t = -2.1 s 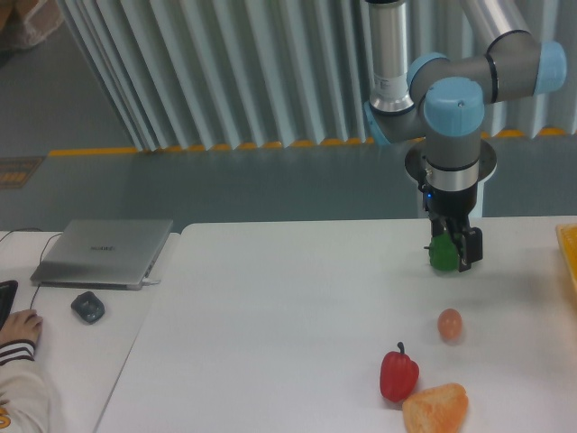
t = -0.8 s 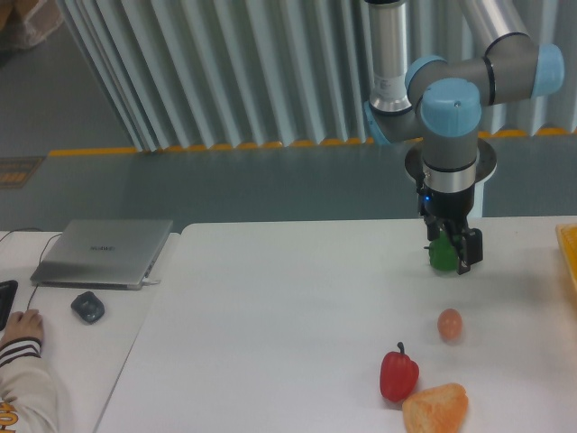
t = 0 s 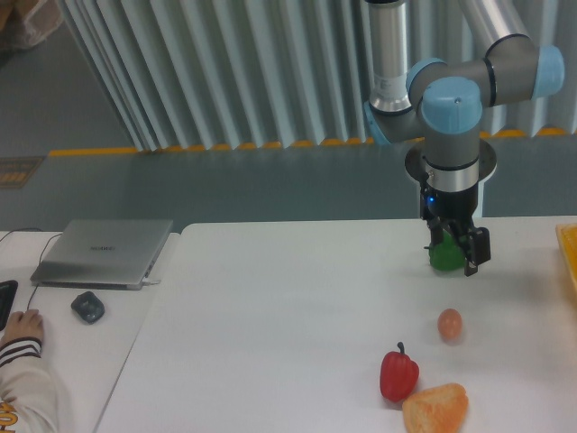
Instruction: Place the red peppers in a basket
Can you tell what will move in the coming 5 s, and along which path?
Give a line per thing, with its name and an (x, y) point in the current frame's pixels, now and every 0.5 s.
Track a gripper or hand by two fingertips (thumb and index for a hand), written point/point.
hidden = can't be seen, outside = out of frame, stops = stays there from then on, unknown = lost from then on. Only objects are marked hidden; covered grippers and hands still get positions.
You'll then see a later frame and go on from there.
gripper: (469, 273)/(438, 245) (476, 272)/(436, 249) (472, 290)/(421, 279) (436, 315)/(384, 308) (406, 338)/(358, 329) (406, 342)/(358, 332) (408, 352)/(360, 341) (420, 357)/(372, 348) (430, 363)/(381, 355) (431, 369)/(382, 362) (430, 370)/(384, 364)

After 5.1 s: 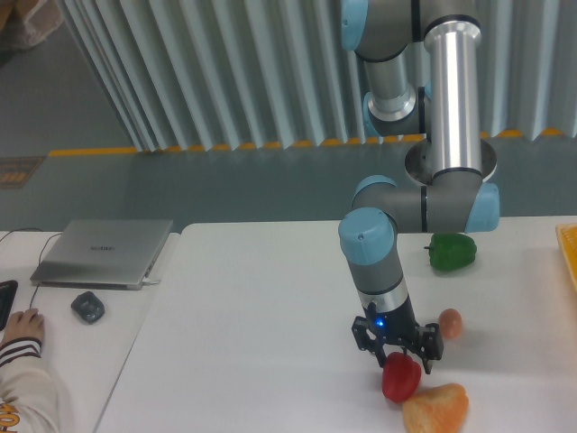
red bell pepper: (401, 376) (407, 376) (413, 358) (438, 325) (463, 307) hidden hidden hidden hidden hidden hidden
human hand: (5, 324)/(19, 312) (5, 324)/(19, 312) (5, 323)/(18, 310) (5, 323)/(18, 310) (5, 323)/(18, 311) (5, 324)/(18, 311) (5, 324)/(19, 312) (5, 325)/(19, 312) outside outside (7, 318)/(30, 306)
gripper: (427, 371)/(388, 366) (420, 370)/(399, 368) (422, 358)/(400, 355) (447, 323)/(426, 314) (503, 303)/(483, 291) outside/(563, 276) outside outside outside outside outside

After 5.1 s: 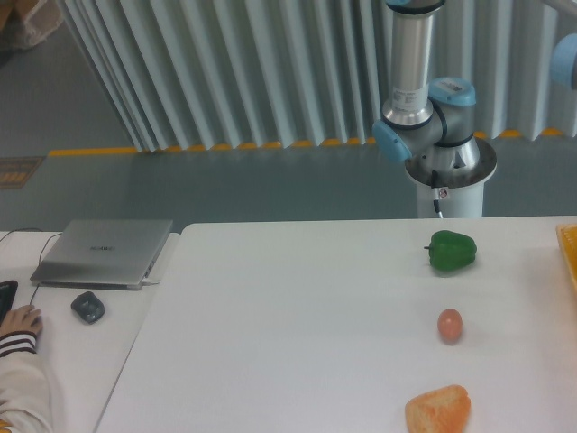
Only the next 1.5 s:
gripper: outside outside/(546, 228) (533, 267)/(504, 233) (509, 260)/(484, 226)

